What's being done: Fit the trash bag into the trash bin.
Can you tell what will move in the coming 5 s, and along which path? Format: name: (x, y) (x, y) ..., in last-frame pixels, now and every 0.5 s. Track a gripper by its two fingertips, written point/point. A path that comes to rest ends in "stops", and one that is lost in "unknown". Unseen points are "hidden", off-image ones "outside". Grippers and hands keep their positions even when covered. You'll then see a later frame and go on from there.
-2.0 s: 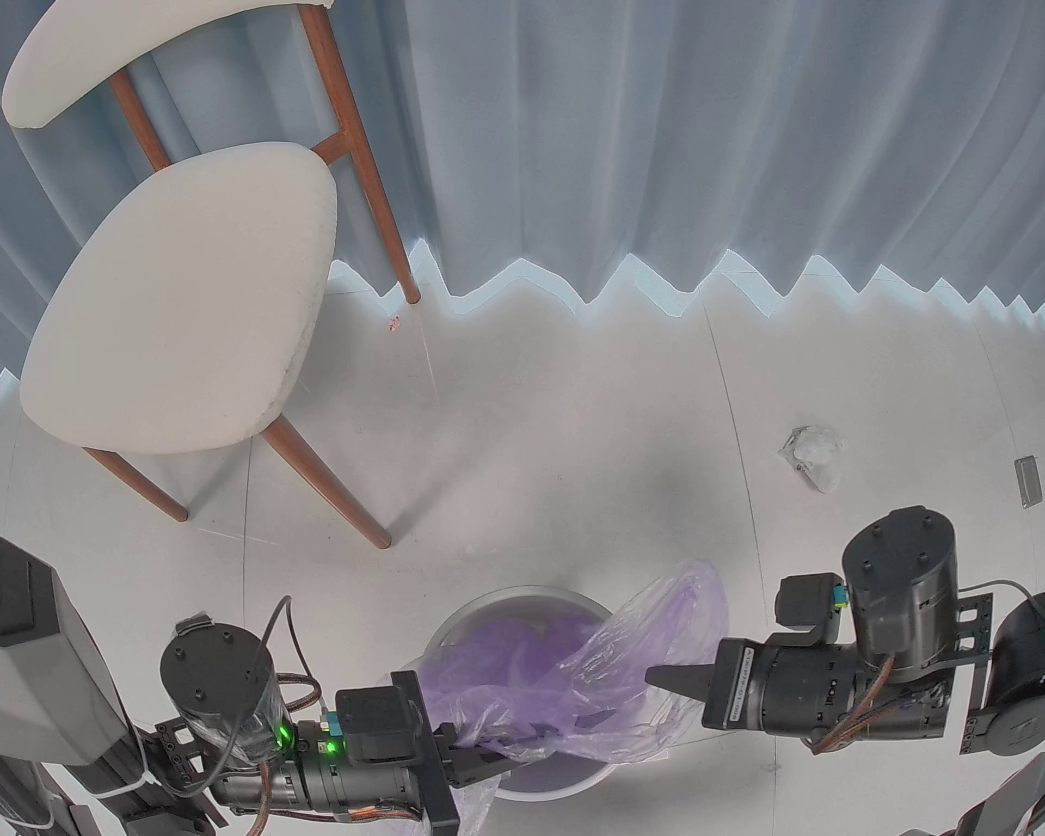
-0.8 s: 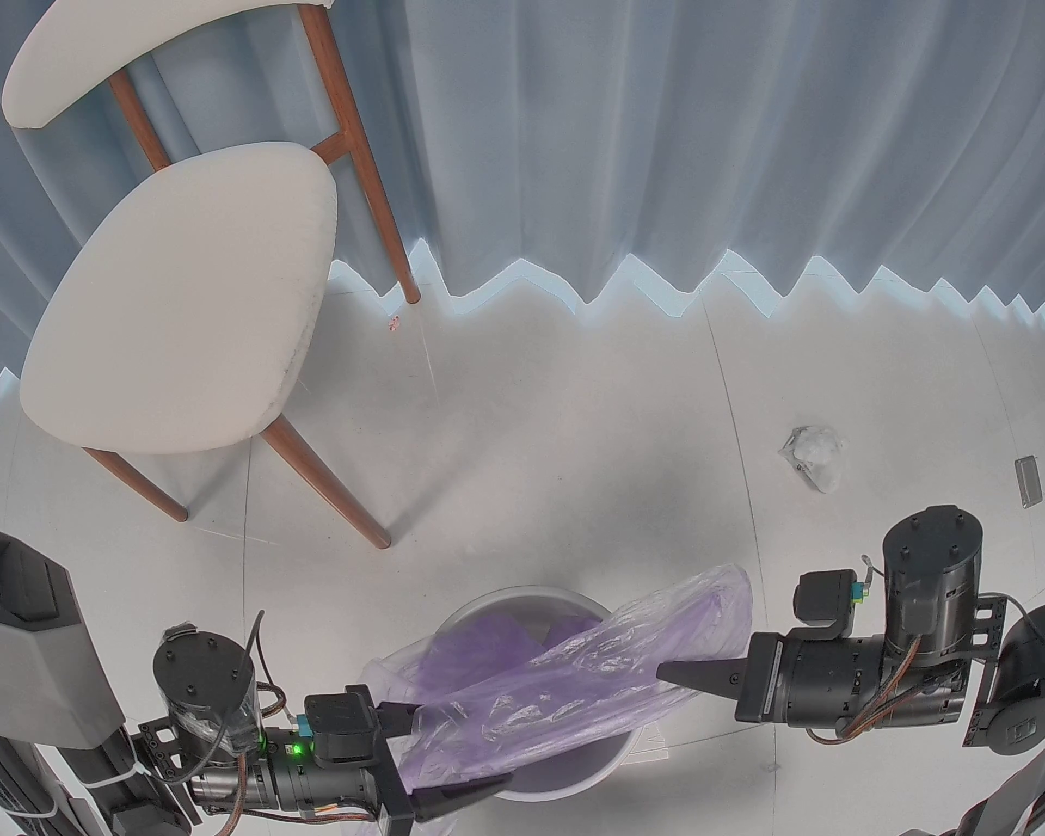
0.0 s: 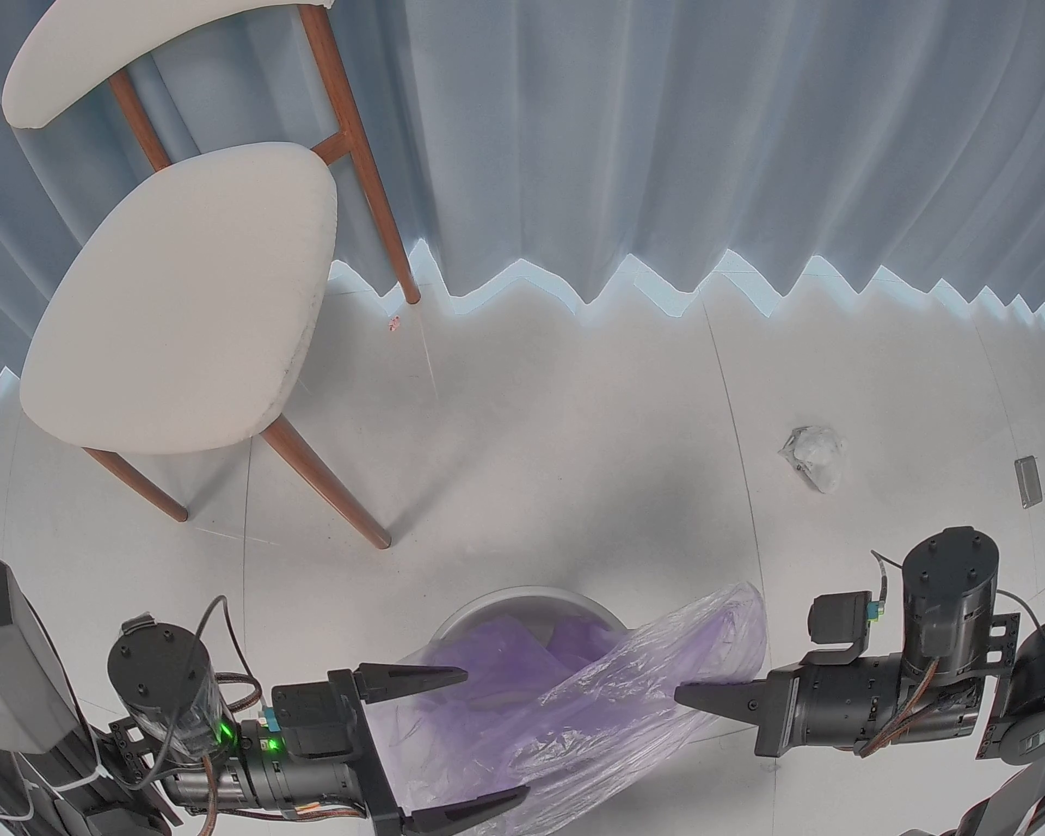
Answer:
purple plastic trash bag: (555, 715) (562, 718) (574, 721) (578, 715) (567, 697) (554, 693) (544, 694) (543, 694) (539, 690) (540, 686) (548, 677)
robot's left gripper: (465, 678)/(522, 790) (456, 672)/(503, 798) (431, 671)/(453, 812) (400, 645)/(427, 771) (436, 686)/(458, 799) (442, 687)/(468, 799) (447, 690)/(479, 797) (449, 683)/(494, 786) (476, 699)/(523, 812) (486, 703)/(541, 799) (493, 685)/(552, 772)
robot's right gripper: (683, 698)/(686, 697) (693, 696)/(697, 695) (704, 699)/(708, 697) (709, 667)/(712, 665) (679, 610)/(682, 611) (662, 605)/(665, 606) (651, 603)/(654, 604) (649, 603)/(653, 604) (643, 566)/(646, 567) (626, 578)/(629, 579) (633, 567)/(637, 568)

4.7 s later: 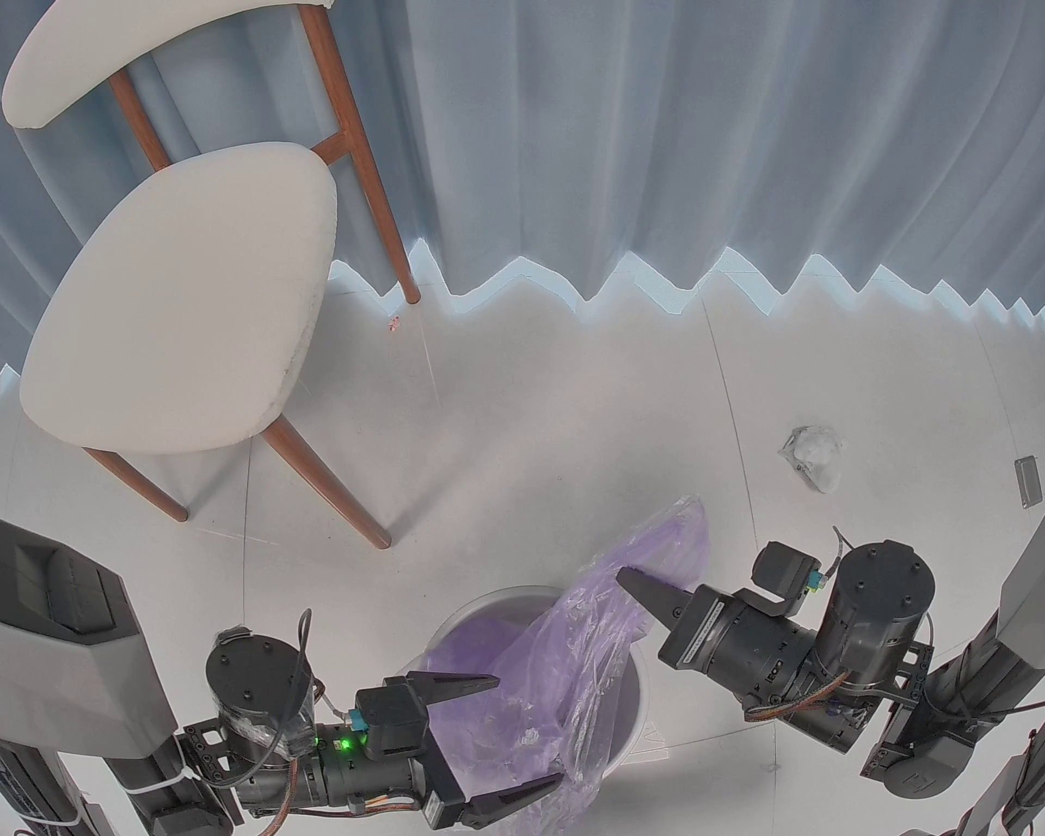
purple plastic trash bag: (542, 686) (553, 672) (563, 658) (570, 690) (566, 692) (552, 687) (551, 679) (551, 671) (550, 666) (551, 666) (554, 656)
robot's left gripper: (496, 685)/(556, 777) (499, 714)/(527, 754) (481, 690)/(484, 694) (514, 675)/(518, 678) (548, 664)/(551, 666) (496, 614)/(499, 615) (472, 595)/(475, 596) stops
robot's right gripper: (626, 579)/(629, 580) (638, 557)/(642, 559) (653, 553)/(656, 554) (679, 626)/(682, 626) (679, 628)/(682, 628) (658, 618)/(662, 618) (669, 577)/(671, 578) (671, 566)/(674, 568) (671, 567)/(674, 569) (639, 547)/(681, 576) (641, 563)/(685, 590)

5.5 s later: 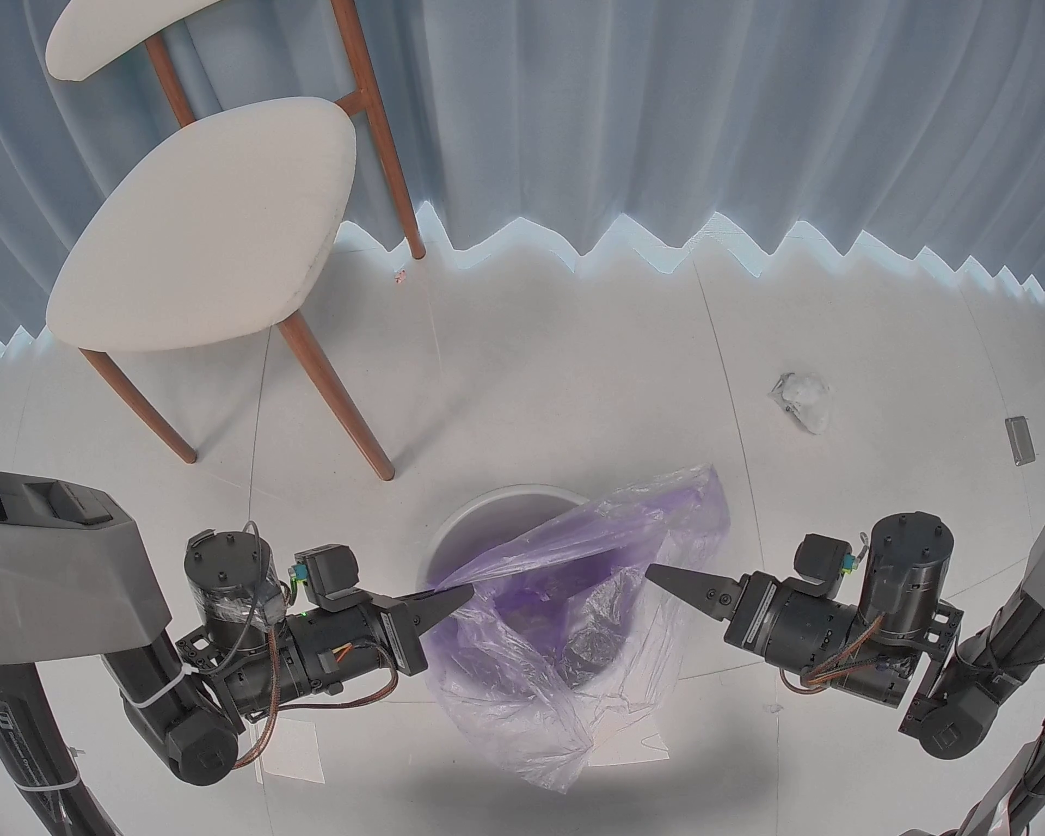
purple plastic trash bag: (565, 614) (560, 596) (551, 566) (545, 550) (541, 542) (543, 538) (554, 542) (565, 545) (567, 551) (560, 549) (549, 534)
robot's left gripper: (465, 590)/(468, 591) (447, 535)/(450, 534) (419, 471)/(421, 470) (408, 453)/(410, 452) (401, 443)/(404, 441) (404, 458)/(407, 457) (415, 532)/(418, 531) (453, 531)/(456, 531) (443, 561)/(446, 560) (411, 531)/(413, 530) (399, 525)/(402, 523)
robot's right gripper: (653, 577)/(702, 601) (622, 622)/(677, 642) (640, 550)/(692, 586) (622, 569)/(682, 606) (590, 565)/(648, 609) (630, 583)/(633, 586) (638, 533)/(642, 535) (661, 482)/(664, 485) (653, 522)/(657, 524) (672, 508)/(675, 510) (669, 486)/(672, 488)

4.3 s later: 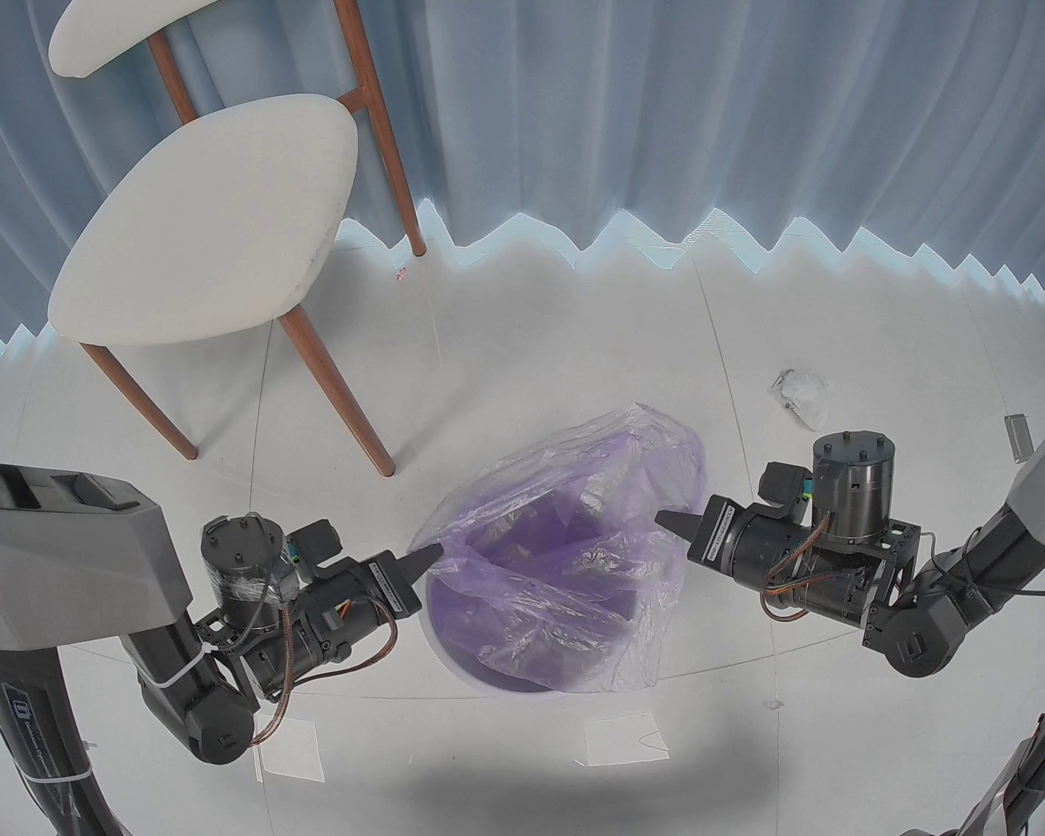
purple plastic trash bag: (565, 555) (553, 540) (542, 525) (534, 525) (530, 525) (527, 527) (526, 537) (525, 541) (525, 543) (524, 546) (522, 552)
robot's left gripper: (434, 550)/(437, 549) (401, 522)/(404, 521) (384, 525)/(387, 524) (378, 546)/(381, 545) (374, 549)/(376, 547) (371, 534)/(373, 532) (373, 564)/(375, 562) (364, 563)/(366, 561) stops
robot's right gripper: (663, 521)/(666, 523) (675, 492)/(678, 494) (666, 478)/(669, 480) (679, 505)/(682, 507) (677, 517)/(680, 519) (661, 490)/(664, 492) (669, 527)/(672, 530) (675, 520)/(678, 522) (667, 503)/(684, 516) (666, 467)/(712, 517) (612, 516)/(674, 565)

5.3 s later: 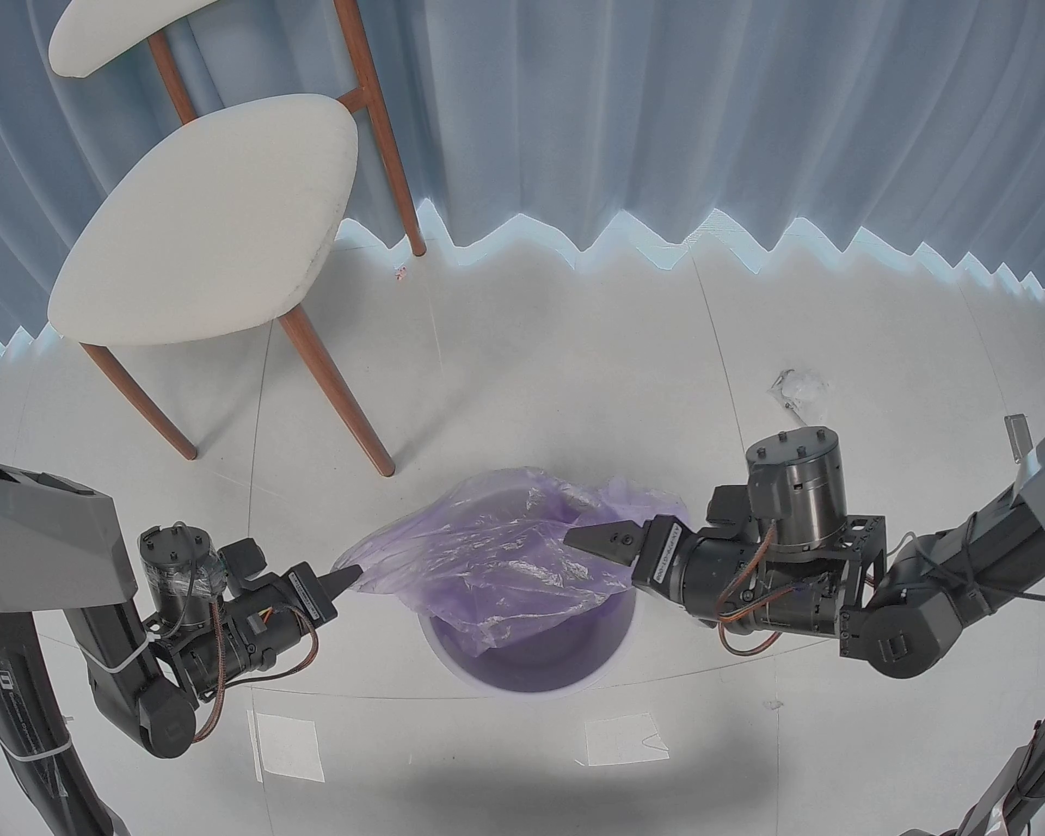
purple plastic trash bag: (521, 557) (519, 565) (519, 567) (520, 568) (521, 570) (523, 572) (518, 590) (510, 613) stops
robot's left gripper: (357, 575)/(359, 574) (360, 592)/(363, 591) (362, 597)/(364, 596) (366, 603)/(368, 602) (368, 604)/(370, 603) (366, 603)/(368, 601) (368, 624)/(370, 623) (364, 654)/(366, 654) (367, 666)/(369, 665) stops
robot's right gripper: (571, 543)/(638, 586) (513, 552)/(579, 604) (519, 575)/(601, 579) (522, 566)/(592, 529) (532, 567)/(596, 534) (552, 598)/(571, 585) (527, 698)/(531, 695) (502, 776)/(506, 773) (519, 778)/(523, 775) (548, 778)/(551, 775) (556, 784)/(560, 781)

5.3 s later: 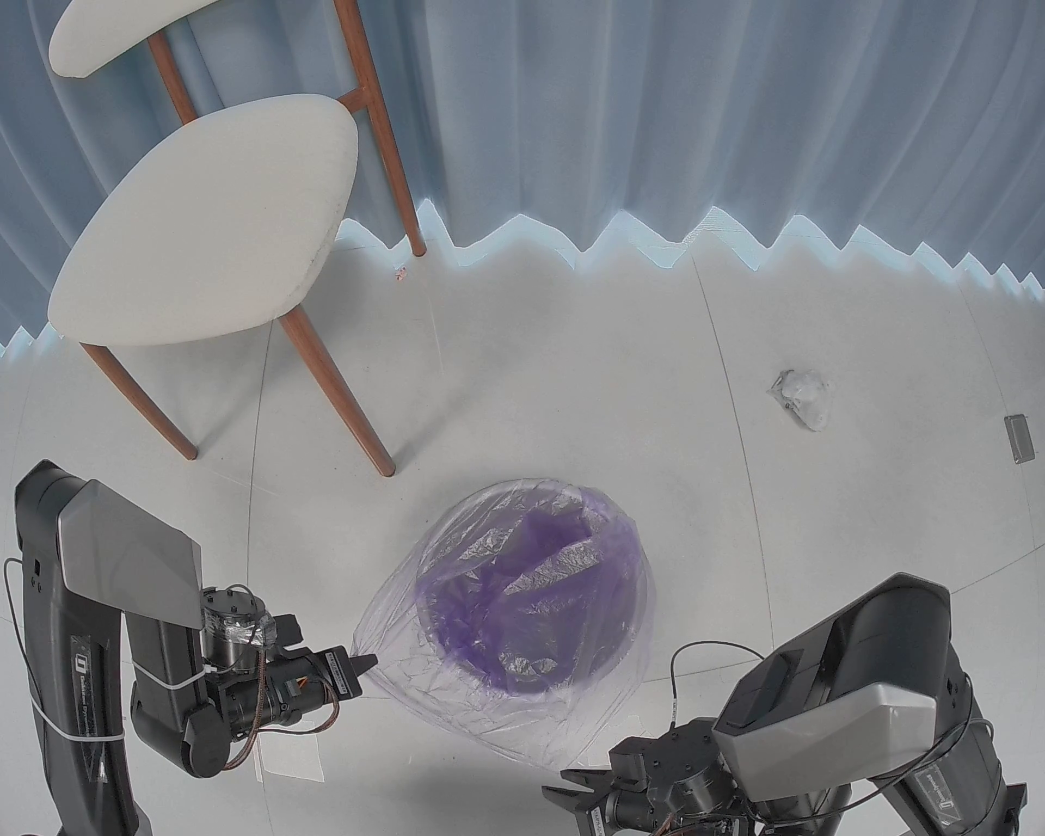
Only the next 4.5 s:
robot's left gripper: (370, 662)/(374, 661) (334, 639)/(387, 624) (288, 550)/(333, 537) (270, 485)/(304, 513) (269, 349)/(311, 322) (318, 389)/(351, 345) (361, 445)/(396, 415) (392, 506)/(431, 483) (380, 522)/(425, 509) (386, 549)/(430, 537)
robot's right gripper: (551, 791)/(569, 779) (523, 819)/(588, 773) (517, 772)/(588, 718) (591, 639)/(644, 592) (627, 537)/(672, 520) (628, 542)/(677, 532) (624, 555)/(675, 543) (623, 562)/(676, 546) (622, 572)/(676, 552) (623, 571)/(678, 550)

